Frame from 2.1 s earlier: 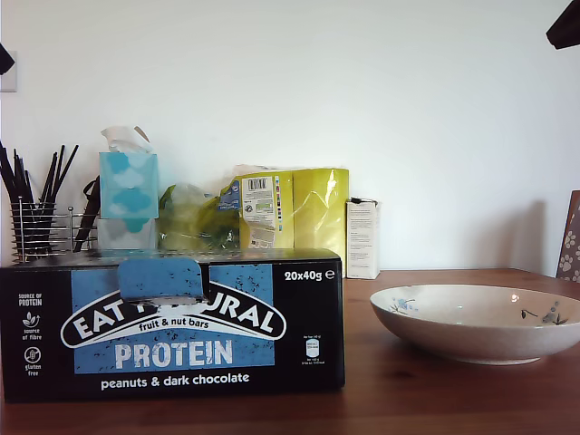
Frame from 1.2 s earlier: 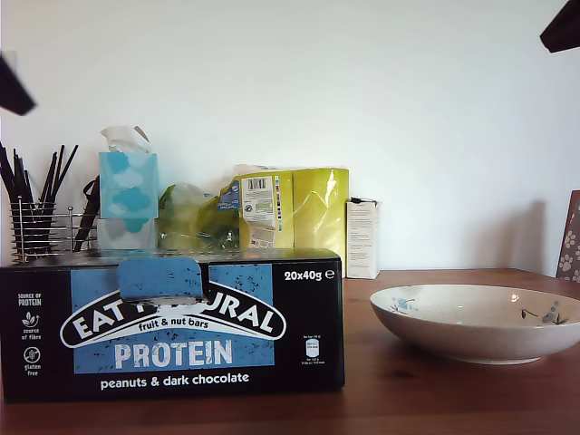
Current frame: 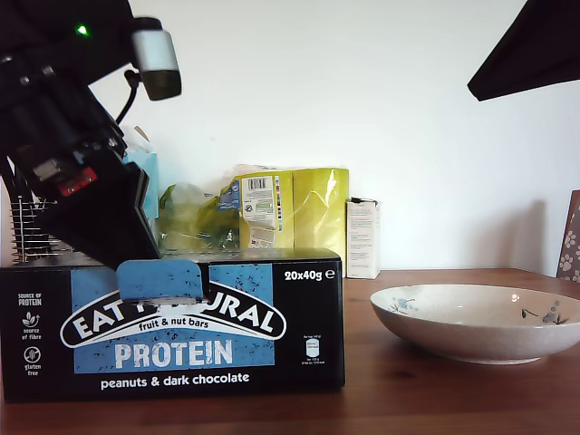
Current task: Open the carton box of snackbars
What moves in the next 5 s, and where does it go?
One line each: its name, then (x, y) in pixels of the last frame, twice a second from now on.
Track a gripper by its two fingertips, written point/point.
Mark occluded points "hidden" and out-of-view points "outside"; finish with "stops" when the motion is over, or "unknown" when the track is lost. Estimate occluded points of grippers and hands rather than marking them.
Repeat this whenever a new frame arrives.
black and blue snack bar carton: (173, 324) (182, 319) (185, 311) (187, 308) (187, 308) (187, 308) (189, 308) (190, 307) (191, 306) (194, 300) (201, 292)
left gripper: (159, 275)/(167, 271) (183, 270)/(190, 265) (189, 219)/(196, 215) (188, 207)/(197, 203) (185, 239)/(194, 235) (190, 262)/(197, 257) (196, 266)/(203, 261) (199, 267)/(207, 263) (199, 265)/(206, 261) (198, 231)/(207, 227) (207, 107)/(216, 102)

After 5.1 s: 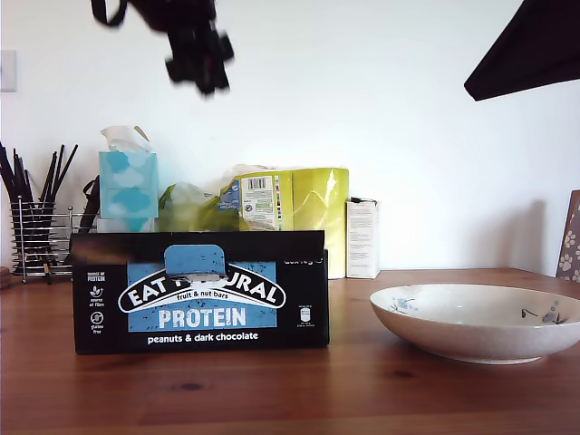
black and blue snack bar carton: (201, 291) (200, 285) (200, 285) (200, 285) (201, 280) (202, 277) (202, 280) (201, 283) (201, 284) (207, 280) (214, 264)
left gripper: (208, 94)/(217, 90) (203, 149)/(210, 146) (202, 198)/(209, 195) (202, 227)/(209, 223) (207, 242)/(214, 239) (208, 234)/(215, 230) (209, 214)/(217, 210) (211, 194)/(218, 189) (210, 215)/(217, 211) (216, 241)/(223, 237) (216, 215)/(223, 211)
right gripper: (475, 100)/(465, 86) (474, 100)/(464, 86) (474, 100)/(464, 86) (475, 100)/(464, 87) (477, 102)/(466, 88) (477, 101)/(466, 88) (475, 99)/(464, 86) (473, 98)/(463, 84) (470, 108)/(459, 94) (468, 116)/(457, 103) (468, 116)/(457, 102)

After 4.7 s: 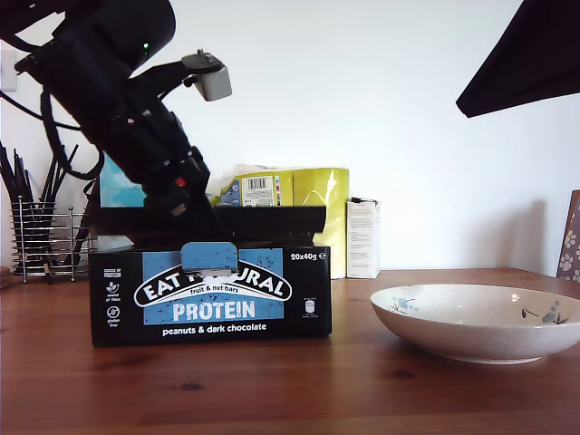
black and blue snack bar carton: (212, 276) (214, 259) (216, 246) (216, 243) (216, 248) (215, 268) (215, 284) (216, 270) (217, 261) stops
left gripper: (220, 243)/(227, 239) (214, 203)/(221, 199) (194, 153)/(201, 148) (194, 184)/(202, 179) (204, 176)/(212, 171) (204, 208)/(211, 203) (201, 236)/(208, 232) (205, 219)/(211, 215) (196, 186)/(202, 182) (141, 119)/(147, 112) (78, 44)/(85, 33)
right gripper: (468, 116)/(457, 102) (468, 116)/(457, 102) (458, 100)/(449, 87) (446, 91)/(438, 78) (441, 93)/(432, 80) (440, 95)/(431, 83) (432, 93)/(423, 80) (434, 100)/(425, 87) (471, 103)/(463, 92) (495, 84)/(488, 73) outside

